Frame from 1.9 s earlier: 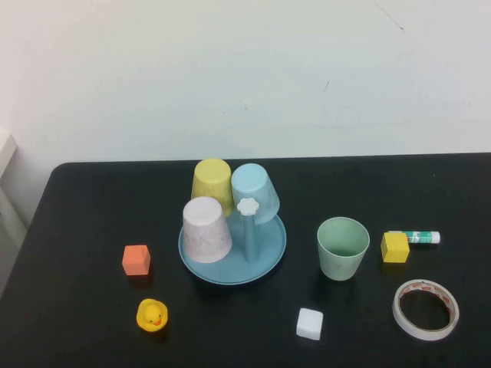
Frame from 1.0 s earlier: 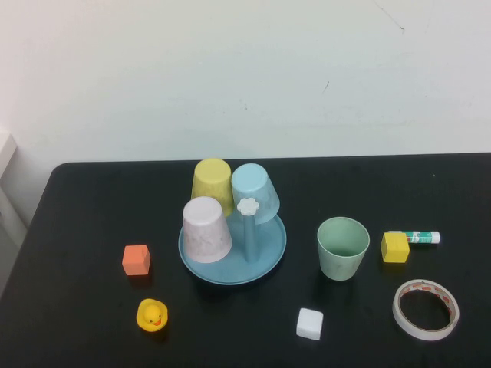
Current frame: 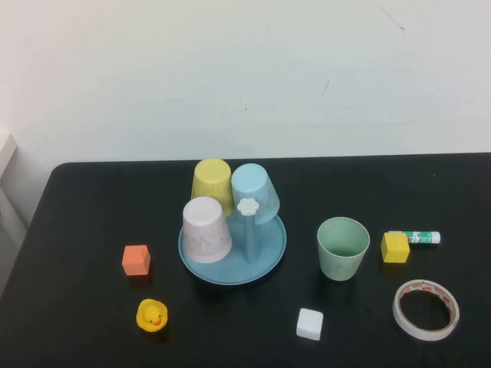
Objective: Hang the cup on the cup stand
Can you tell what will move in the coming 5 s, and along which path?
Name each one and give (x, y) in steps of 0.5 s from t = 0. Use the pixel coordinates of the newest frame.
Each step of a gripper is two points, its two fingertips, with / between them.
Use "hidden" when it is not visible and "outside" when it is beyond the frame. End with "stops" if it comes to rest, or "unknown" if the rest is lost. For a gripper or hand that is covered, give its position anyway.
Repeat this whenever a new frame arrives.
light green cup: (343, 248) (343, 248) (343, 248) (343, 248) (343, 248) (343, 248) (343, 248) (343, 248) (309, 198) (151, 195) (31, 233)
robot's left gripper: outside outside outside outside outside outside outside outside outside/(10, 240) (27, 254)/outside (32, 255)/outside
robot's right gripper: outside outside outside outside outside outside (380, 232)/(383, 230) (348, 249)/(364, 240) (344, 209)/(345, 209) (142, 139)/(143, 138) (29, 211)/(31, 209)

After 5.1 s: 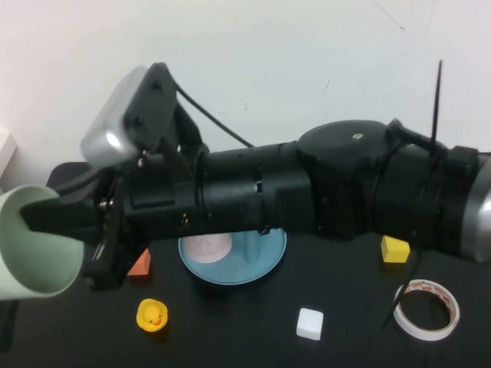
light green cup: (23, 242) (14, 265) (3, 239) (87, 186) (195, 169) (252, 181) (255, 192) (255, 212) (255, 226) stops
robot's left gripper: (25, 253)/outside (7, 244)/outside outside (82, 127)/(128, 142) (227, 135)/(251, 170) (273, 150)/(291, 179) (275, 165)/(293, 192) (274, 179)/(291, 205) (265, 141)/(283, 166) outside outside
robot's right gripper: (25, 215)/(27, 213) (22, 231)/(27, 223) (146, 249)/(151, 229) (364, 242)/(364, 241) outside outside outside outside outside outside outside

